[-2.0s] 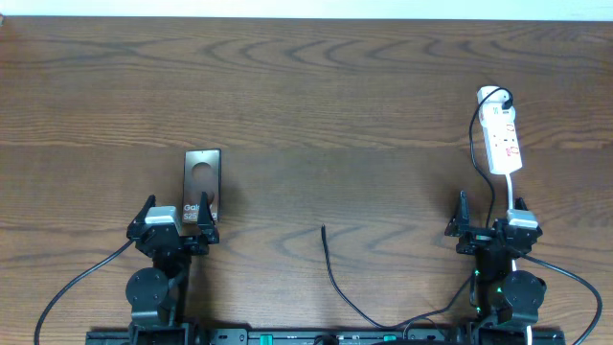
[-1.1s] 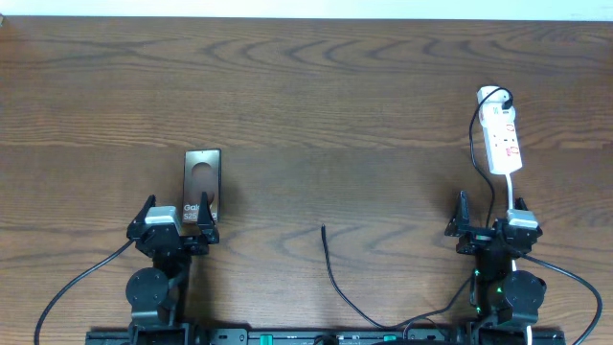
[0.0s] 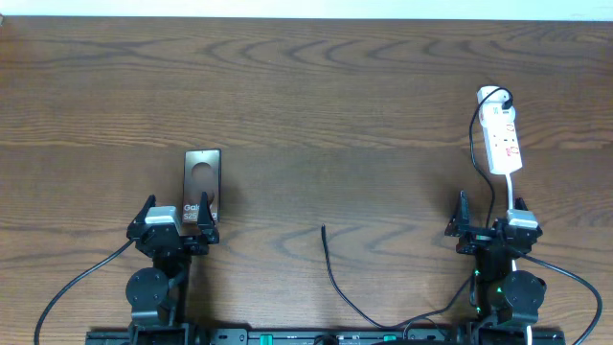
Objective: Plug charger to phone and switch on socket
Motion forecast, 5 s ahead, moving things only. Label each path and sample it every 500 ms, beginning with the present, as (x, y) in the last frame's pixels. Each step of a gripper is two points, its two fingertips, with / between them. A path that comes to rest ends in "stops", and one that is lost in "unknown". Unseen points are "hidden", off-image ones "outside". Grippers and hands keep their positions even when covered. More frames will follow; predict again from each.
robot's left gripper: (156, 196)/(204, 195) (156, 196)/(204, 195) (156, 196)/(204, 195) (156, 196)/(204, 195) (156, 196)/(204, 195) (148, 183)/(199, 182) (142, 139)/(195, 137) (157, 149)/(204, 149) (161, 155)/(209, 156) (168, 164)/(214, 164) (177, 179)/(220, 179)

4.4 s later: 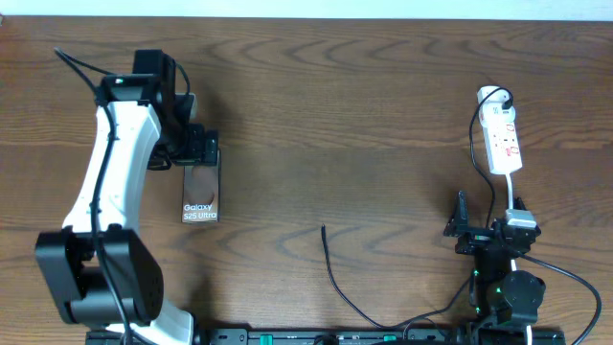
robot's left gripper: (165, 159)/(212, 160) (176, 178)/(219, 178) (178, 176)/(221, 177) (178, 174)/(220, 175) (179, 183)/(221, 184) (180, 182)/(221, 183) (180, 184)/(222, 185) (182, 185)/(223, 186) stops

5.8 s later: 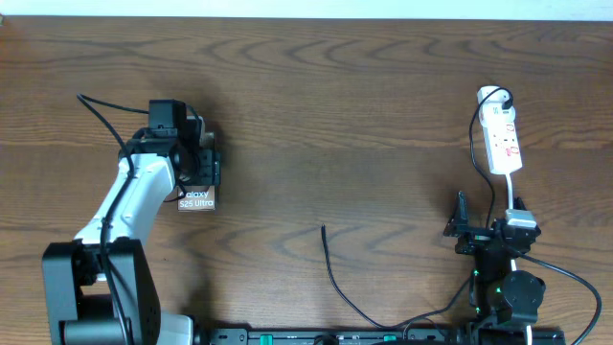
Galaxy smartphone: (197, 172) (240, 153) (272, 120) (268, 101) (265, 100) (265, 100) (266, 100) (266, 100) (266, 100) (261, 96) (255, 104)
robot's left gripper: (181, 169)/(214, 170) (230, 166)/(254, 152) (274, 129)/(273, 97) (270, 116)/(261, 76) (268, 116)/(259, 75) (268, 115)/(259, 75) (268, 115)/(259, 75) (268, 116)/(259, 75) (267, 115)/(258, 75) (262, 106)/(255, 71) (253, 122)/(250, 88)
robot's right gripper: (462, 193)/(515, 200) (462, 193)/(515, 200) (462, 193)/(515, 200) (462, 193)/(515, 200) (462, 193)/(515, 200) (462, 193)/(515, 200) (462, 193)/(515, 200) (462, 193)/(515, 200) (460, 194)/(512, 199) (461, 190)/(517, 192) (428, 132)/(471, 123)

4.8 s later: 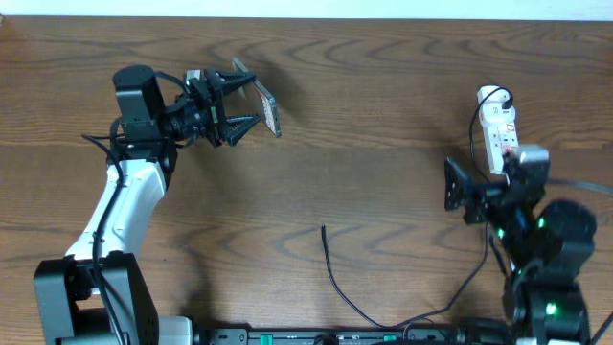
Galaxy smartphone: (259, 97) (249, 115) (263, 125) (276, 132) (286, 135) (297, 138) (304, 139) (309, 136) (313, 134) (322, 123) (331, 107)
robot's left gripper: (258, 110)/(254, 77) (249, 131)/(248, 97) (267, 144)/(271, 110) (273, 146)/(277, 113) (285, 148)/(291, 115) (289, 150)/(294, 116) (298, 155)/(303, 120) (298, 155)/(303, 120) (298, 158)/(304, 116) (316, 132)/(321, 92) (292, 118)/(297, 82)
robot's right gripper: (450, 162)/(503, 157) (380, 129)/(413, 119) (318, 141)/(347, 118) (304, 149)/(332, 126) (301, 149)/(332, 140) (290, 156)/(314, 146) (296, 153)/(310, 147) (305, 148)/(306, 148) (306, 148)/(307, 148) (350, 121)/(351, 121) (342, 104)/(342, 104)

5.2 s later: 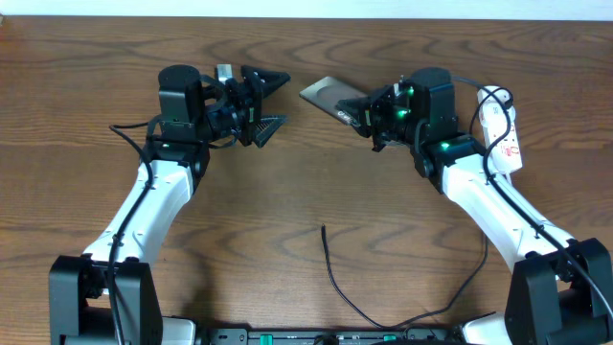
Galaxy smartphone: (335, 101) (304, 94) (290, 98) (282, 102) (267, 103) (239, 101) (211, 100) (193, 105) stops
robot's left gripper: (284, 113)/(288, 76) (276, 107)/(280, 70) (274, 102)/(273, 68) (273, 90)/(271, 76) (272, 85)/(272, 83) (266, 83)/(266, 81) (206, 76)/(206, 74) (186, 78)/(186, 77) stops
robot's right gripper: (339, 105)/(339, 106) (307, 99)/(307, 100) (292, 105)/(292, 106) (282, 112)/(282, 112) (282, 109)/(282, 109) (278, 89)/(283, 129) (281, 94)/(297, 119) (289, 134)/(322, 153) (286, 198)/(328, 202) (299, 228)/(331, 230) (307, 238)/(333, 239)

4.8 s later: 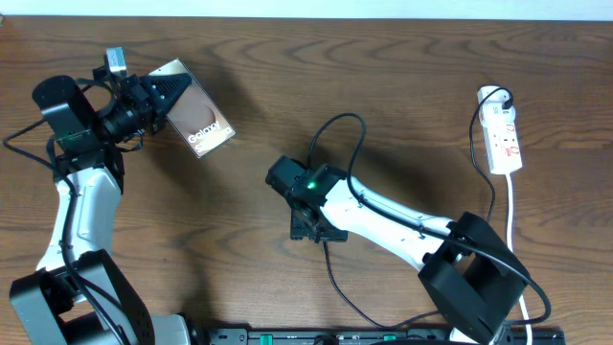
Galaxy smartphone: (191, 107) (191, 107) (191, 107) (191, 107) (191, 107) (191, 107) (190, 107) (189, 106) (194, 103) (213, 99) (210, 92)
black charger cable: (466, 285) (466, 285) (466, 285) (466, 285) (465, 285) (450, 273) (431, 260) (425, 259) (417, 256) (414, 251) (407, 244)
robot's left gripper: (188, 79)/(188, 78) (188, 79)/(188, 78) (188, 79)/(188, 78) (188, 79)/(188, 77) (187, 78)/(187, 77) (187, 78)/(187, 77) (187, 76)/(187, 75) (190, 76)/(190, 75) (198, 69)/(198, 69) (217, 68)/(218, 68) (213, 59)/(213, 59)
robot's right gripper: (303, 231)/(331, 233) (311, 239)/(330, 240) (313, 241)/(328, 242) (316, 242)/(326, 243) (321, 242)/(321, 242) (303, 217)/(303, 217) (277, 187)/(277, 187) (265, 198)/(265, 198) (259, 187)/(259, 187) (256, 181)/(256, 181) (251, 169)/(251, 169)

